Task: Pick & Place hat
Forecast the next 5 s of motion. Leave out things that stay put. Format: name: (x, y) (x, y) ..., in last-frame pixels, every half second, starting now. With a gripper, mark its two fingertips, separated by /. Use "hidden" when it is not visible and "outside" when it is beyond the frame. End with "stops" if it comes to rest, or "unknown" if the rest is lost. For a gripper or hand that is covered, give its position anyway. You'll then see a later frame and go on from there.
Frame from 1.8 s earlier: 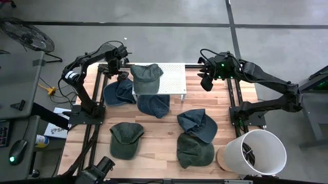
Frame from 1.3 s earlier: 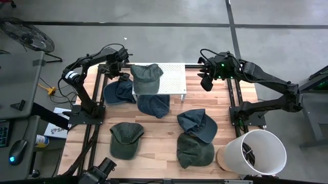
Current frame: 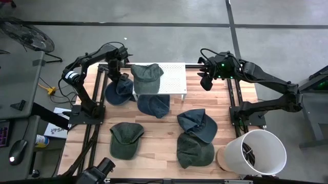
blue baseball cap: (119, 91) (115, 82) (117, 62) (119, 51) (147, 42) (156, 54) (150, 71) (146, 85) (144, 92) stops
robot's left gripper: (114, 81)/(114, 82) (109, 70)/(109, 70) (107, 54)/(107, 54) (107, 46)/(107, 46) (132, 37)/(132, 38) (142, 47)/(142, 47) (137, 62)/(137, 62) (134, 72)/(134, 72) (135, 81)/(135, 81) stops
robot's right gripper: (197, 74)/(199, 71) (197, 73)/(199, 70) (196, 73)/(198, 70) (191, 71)/(192, 67) (189, 60)/(191, 56) (190, 58)/(191, 54) (186, 61)/(187, 57) (177, 79)/(176, 77) (172, 83)/(172, 82) (173, 89)/(172, 87) (169, 91)/(168, 89)

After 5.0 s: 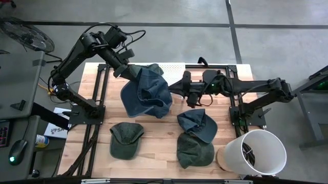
blue baseball cap: (146, 93) (146, 93) (146, 93) (146, 92) (149, 91) (163, 85) (171, 81) (175, 79) (177, 77) (174, 76) (170, 75)
robot's left gripper: (137, 81)/(137, 81) (137, 81)/(137, 82) (137, 81)/(137, 82) (137, 81)/(137, 81) (138, 77)/(138, 78) (145, 63)/(146, 67) (148, 48)/(150, 53) (140, 35)/(143, 40) stops
robot's right gripper: (169, 91)/(168, 89) (167, 87)/(167, 85) (163, 85)/(162, 83) (164, 83)/(163, 82) (166, 84)/(166, 84) (173, 81)/(173, 81) (187, 61)/(187, 61) (184, 65)/(184, 65) (184, 64)/(184, 64) (182, 66)/(182, 66) (178, 64)/(178, 64)

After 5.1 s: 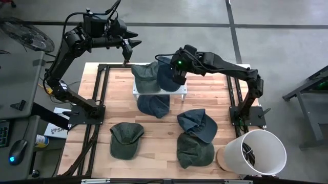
robot's right gripper: (177, 64)/(177, 64) (175, 64)/(175, 64) (176, 65)/(176, 65) (177, 63)/(178, 60) (173, 73)/(174, 66) (168, 89)/(169, 82) (168, 89)/(170, 83) (169, 87)/(171, 82) (170, 85)/(171, 83) (175, 85)/(175, 83) (175, 81)/(175, 80)

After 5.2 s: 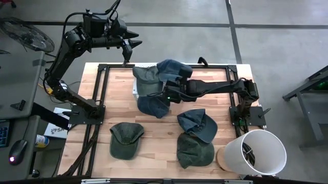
robot's left gripper: (139, 36)/(142, 42) (139, 36)/(142, 42) (139, 36)/(142, 42) (139, 36)/(142, 42) (138, 35)/(142, 41) (138, 35)/(141, 41) (138, 35)/(141, 41) (138, 36)/(141, 41) (138, 36)/(141, 42) (139, 37)/(142, 43) (138, 44)/(140, 49)
robot's right gripper: (176, 81)/(176, 80) (174, 82)/(174, 82) (173, 84)/(173, 82) (169, 94)/(170, 89) (169, 93)/(169, 87) (168, 93)/(169, 87) (167, 91)/(168, 84) (174, 83)/(178, 76) (178, 91)/(181, 84) (179, 103)/(182, 96) (182, 114)/(186, 107)

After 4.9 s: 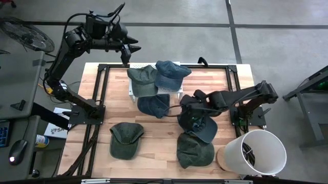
blue baseball cap: (198, 125) (198, 125) (198, 125) (198, 125) (198, 125) (200, 124) (199, 123) (195, 117) (191, 101) (189, 91) (200, 89)
robot's left gripper: (138, 43)/(141, 48) (139, 48)/(141, 54) (138, 53)/(139, 59) (138, 54)/(139, 60) (139, 53)/(140, 59) (140, 50)/(142, 56) (139, 52)/(141, 57) (139, 53)/(141, 58) (150, 62)/(150, 68) (162, 72)/(161, 79) (177, 75)/(176, 82)
robot's right gripper: (182, 113)/(186, 106) (181, 127)/(186, 122) (177, 132)/(182, 128) (183, 128)/(188, 123) (182, 126)/(188, 122) (187, 133)/(192, 129) (190, 129)/(190, 129) (194, 119)/(194, 119) (195, 103)/(195, 103) (199, 91)/(199, 91) (218, 89)/(218, 89)

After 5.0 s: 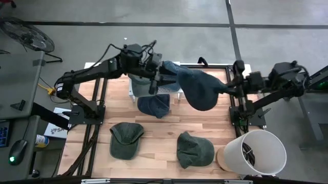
blue baseball cap: (200, 89) (208, 89) (214, 89) (213, 88) (212, 87) (211, 87) (209, 87) (206, 88) (199, 86) (183, 88) (174, 98)
robot's left gripper: (177, 75)/(176, 82) (190, 89)/(188, 95) (193, 83)/(192, 90) (195, 90)/(194, 96) (199, 93)/(198, 99) (200, 97)/(198, 104) (200, 98)/(200, 99) (198, 99)/(198, 99) (189, 96)/(189, 97) (173, 100)/(173, 100) (162, 108)/(162, 108)
robot's right gripper: (218, 89)/(218, 89) (232, 87)/(232, 87) (234, 87)/(234, 86) (235, 85)/(234, 85) (232, 82)/(232, 82) (229, 76)/(229, 76) (227, 76)/(227, 76) (226, 77)/(226, 77) (226, 79)/(226, 73) (217, 84)/(218, 73) (196, 94)/(196, 84)

